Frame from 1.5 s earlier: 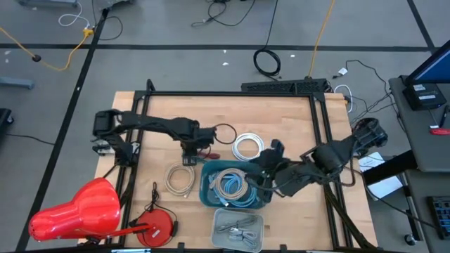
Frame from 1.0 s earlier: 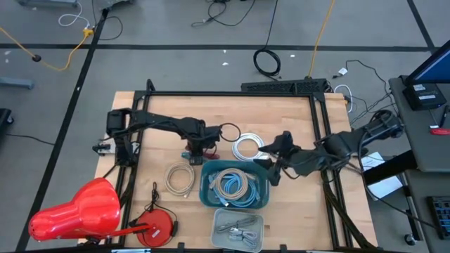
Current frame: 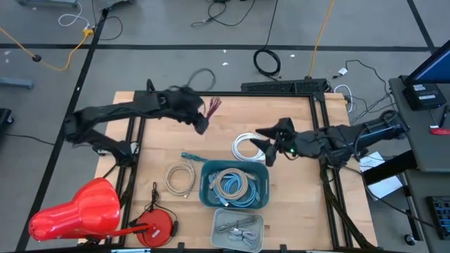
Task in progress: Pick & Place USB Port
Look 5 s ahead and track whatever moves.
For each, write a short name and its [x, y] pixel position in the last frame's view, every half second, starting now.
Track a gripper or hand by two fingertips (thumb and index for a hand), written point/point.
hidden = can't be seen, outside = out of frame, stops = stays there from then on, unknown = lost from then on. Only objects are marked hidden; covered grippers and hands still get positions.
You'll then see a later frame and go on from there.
maroon cable bundle: [210, 110] [220, 119] [229, 127] [235, 130] [237, 132] [235, 155] [231, 192] [227, 228] [231, 230] [234, 223] [236, 224]
robot's left gripper: [207, 121]/[207, 122] [218, 125]/[219, 126] [236, 136]/[236, 136] [238, 138]/[238, 138] [239, 143]/[239, 143] [238, 146]/[237, 149] [209, 167]/[197, 174] [203, 197]/[195, 206] [198, 207]/[191, 217] stops
robot's right gripper: [250, 138]/[255, 131] [239, 128]/[239, 122] [236, 131]/[235, 126] [236, 134]/[235, 129] [235, 132]/[235, 129] [236, 133]/[235, 132] [240, 160]/[239, 159] [224, 237]/[224, 236] [242, 224]/[242, 223] [237, 224]/[237, 223] [239, 226]/[238, 225]

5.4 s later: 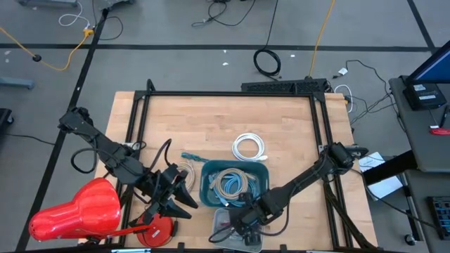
beige coiled cable: [179, 179] [179, 179] [179, 179] [179, 179] [179, 179] [179, 179] [179, 179] [179, 179] [176, 178] [192, 171] [215, 187]
human hand: outside outside outside [38, 126]/[39, 132] [90, 56]/[90, 63] [109, 38]/[106, 44] [146, 17]/[142, 23] [169, 9]/[166, 14] [191, 8]/[188, 14] [219, 9]/[215, 15] outside
robot's left gripper: [198, 208]/[191, 218] [196, 210]/[190, 219] [200, 198]/[198, 207] [170, 171]/[174, 176] [161, 164]/[167, 168] [162, 162]/[168, 164] [163, 166]/[168, 169] [168, 171]/[172, 174] [167, 172]/[168, 172] [179, 160]/[180, 161] [213, 174]/[213, 175]
robot's right gripper: [241, 227]/[240, 223] [236, 231]/[235, 223] [220, 223]/[219, 215] [222, 207]/[222, 198] [222, 199]/[223, 191] [221, 192]/[222, 184] [223, 174]/[224, 165] [230, 155]/[231, 147] [234, 152]/[235, 145] [241, 151]/[242, 144] [256, 138]/[258, 132]

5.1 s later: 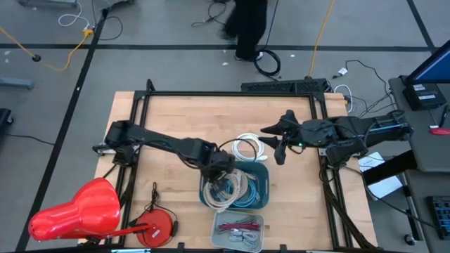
teal cable bundle: hidden [195, 157] [195, 157] [195, 157] [195, 157] [195, 157] [195, 157] [194, 153] [198, 158] [215, 190] [231, 222]
human hand: outside outside [392, 4]/[388, 8] [420, 3]/[415, 7] outside outside outside outside outside outside outside
robot's left gripper: [215, 176]/[216, 176] [218, 170]/[218, 170] [217, 168]/[219, 171] [219, 156]/[222, 160] [208, 140]/[212, 143] [184, 142]/[187, 146] [187, 148]/[188, 153] [186, 160]/[186, 161] [191, 161]/[191, 162] [214, 206]/[214, 206] [221, 225]/[221, 225]
robot's right gripper: [258, 137]/[260, 131] [259, 139]/[261, 132] [260, 140]/[262, 133] [264, 130]/[268, 124] [252, 137]/[255, 133] [250, 144]/[253, 139] [252, 141]/[254, 137] [252, 143]/[254, 139] [252, 147]/[254, 143] [258, 141]/[261, 137] [260, 141]/[263, 137]

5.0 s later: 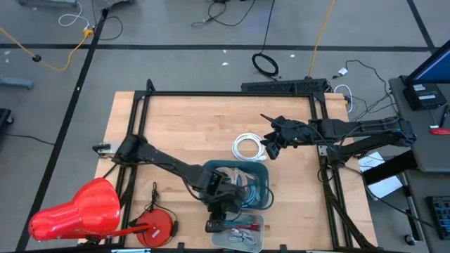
teal cable bundle: [231, 222] [232, 231] [231, 238] stops
white coiled cable: [248, 148] [248, 148] [248, 148] [248, 148] [248, 148] [248, 145] [248, 135] [240, 139] [240, 175] [242, 187] [244, 186]
robot's left gripper: [221, 225]/[221, 225] [229, 224]/[229, 229] [226, 213]/[226, 220] [226, 143]/[228, 150] [207, 124]/[208, 131] [205, 122]/[207, 129] [205, 120]/[207, 126] [206, 117]/[208, 123] [203, 106]/[207, 111] [210, 119]/[214, 124] [209, 130]/[214, 135]
robot's right gripper: [260, 141]/[263, 137] [260, 141]/[263, 137] [261, 141]/[265, 137] [260, 130]/[264, 125] [252, 138]/[256, 134] [258, 144]/[259, 142] [255, 126]/[256, 126] [247, 128]/[248, 127] [248, 163]/[249, 162] [253, 173]/[253, 172] [252, 173]/[254, 169]

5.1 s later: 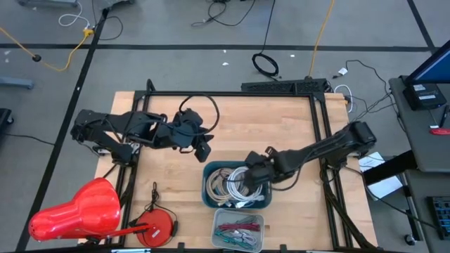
robot's left gripper: [209, 130]/[214, 135] [207, 125]/[211, 130] [202, 152]/[202, 153] [204, 163]/[204, 163] [204, 169]/[204, 169] [202, 172]/[202, 172] [201, 169]/[201, 169] [215, 138]/[215, 138] [229, 158]/[229, 158] [231, 165]/[231, 165] [229, 138]/[229, 138]
robot's right gripper: [251, 170]/[255, 165] [252, 156]/[254, 154] [262, 185]/[262, 185] [272, 227]/[272, 227] [271, 231]/[271, 231] [263, 223]/[263, 223] [262, 221]/[262, 221] [258, 197]/[258, 197] [260, 184]/[260, 184] [260, 185]/[260, 185] [259, 175]/[259, 175]

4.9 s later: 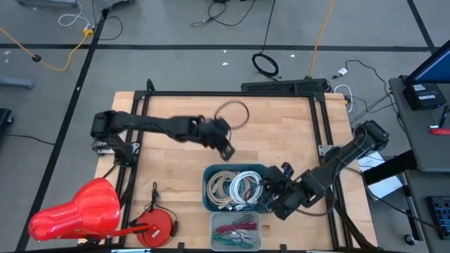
robot's left gripper: [230, 146]/[230, 146] [218, 117]/[218, 117] [198, 132]/[198, 132] [186, 142]/[186, 142] [180, 153]/[180, 153] stops
robot's right gripper: [259, 181]/[259, 181] [255, 137]/[255, 137] [275, 146]/[275, 146] [279, 151]/[279, 151] [278, 156]/[278, 156] stops

